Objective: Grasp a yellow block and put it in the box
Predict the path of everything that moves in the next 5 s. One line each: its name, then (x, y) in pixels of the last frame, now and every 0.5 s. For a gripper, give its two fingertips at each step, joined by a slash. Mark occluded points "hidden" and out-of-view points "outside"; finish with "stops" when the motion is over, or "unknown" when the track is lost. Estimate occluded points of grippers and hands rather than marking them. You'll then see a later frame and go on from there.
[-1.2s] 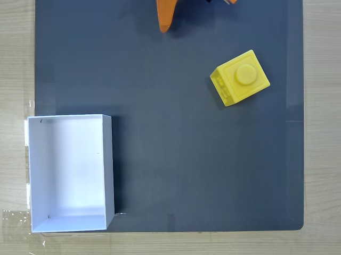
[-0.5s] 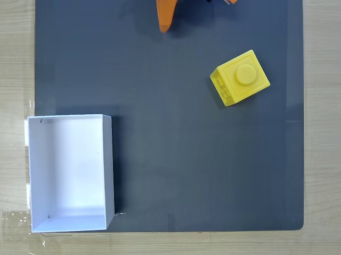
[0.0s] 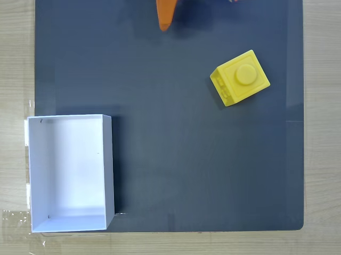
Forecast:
yellow block: (240, 78) (240, 78) (240, 78) (240, 78) (240, 78) (238, 77) (237, 75) (249, 105) (108, 196) (58, 198) (59, 190)
gripper: (162, 28)/(163, 30) (191, 32)/(193, 34) (217, 39)/(228, 56) (217, 44)/(251, 80) (218, 63)/(249, 95) (218, 63)/(246, 91) (221, 66)/(242, 88) (235, 88)/(263, 112) (111, 182)/(119, 224) (50, 175)/(41, 214) (58, 164)/(49, 198)

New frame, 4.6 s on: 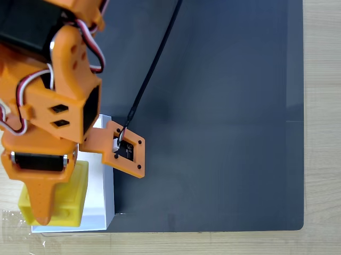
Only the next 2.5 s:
yellow block: (54, 193) (60, 190) (64, 186) stops
gripper: (55, 175)/(47, 212) (57, 163)/(48, 196) (56, 164)/(41, 222) (68, 160)/(62, 179) (149, 52)/(149, 52) (171, 26)/(171, 27)

